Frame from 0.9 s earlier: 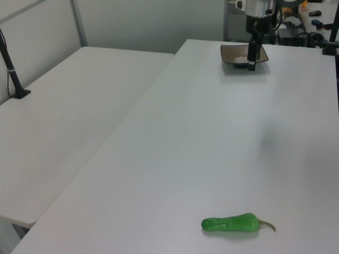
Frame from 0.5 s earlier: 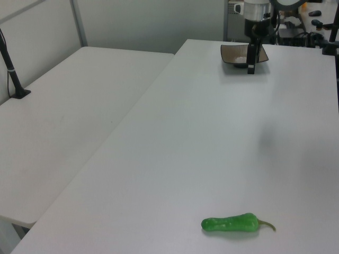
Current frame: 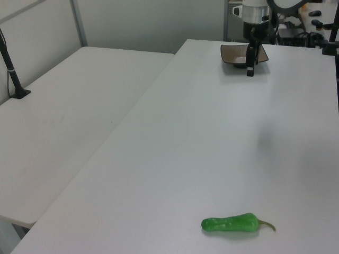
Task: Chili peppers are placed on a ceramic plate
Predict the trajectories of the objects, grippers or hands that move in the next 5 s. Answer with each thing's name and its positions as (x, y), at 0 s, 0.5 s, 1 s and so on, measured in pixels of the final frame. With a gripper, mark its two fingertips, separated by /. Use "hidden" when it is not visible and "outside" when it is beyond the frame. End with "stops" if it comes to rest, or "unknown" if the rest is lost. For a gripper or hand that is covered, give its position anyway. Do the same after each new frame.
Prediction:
green chili pepper: (234, 223) (234, 223) (234, 223) (234, 223) (234, 223) (234, 223) (234, 222) (226, 204) (219, 159) (218, 106) (229, 71)
gripper: (255, 65)/(250, 76) (243, 84)/(241, 95) (231, 122)/(233, 135) (229, 165)/(235, 181) (235, 194)/(243, 213) (232, 212)/(239, 233) (233, 221)/(235, 229) (225, 211)/(227, 219) (218, 159)/(219, 166) (218, 107)/(219, 112) (227, 69)/(227, 72)

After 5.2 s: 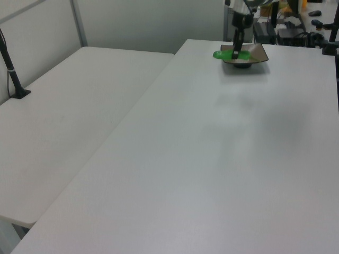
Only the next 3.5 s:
green chili pepper: (234, 55) (243, 44) (244, 40) (242, 54) stops
gripper: (235, 56)/(235, 59) (247, 43)/(246, 46) (246, 39)/(244, 42) (247, 35)/(242, 42) (254, 44)/(251, 48) (251, 51)/(243, 55) (248, 44)/(240, 54) (251, 51)/(243, 61)

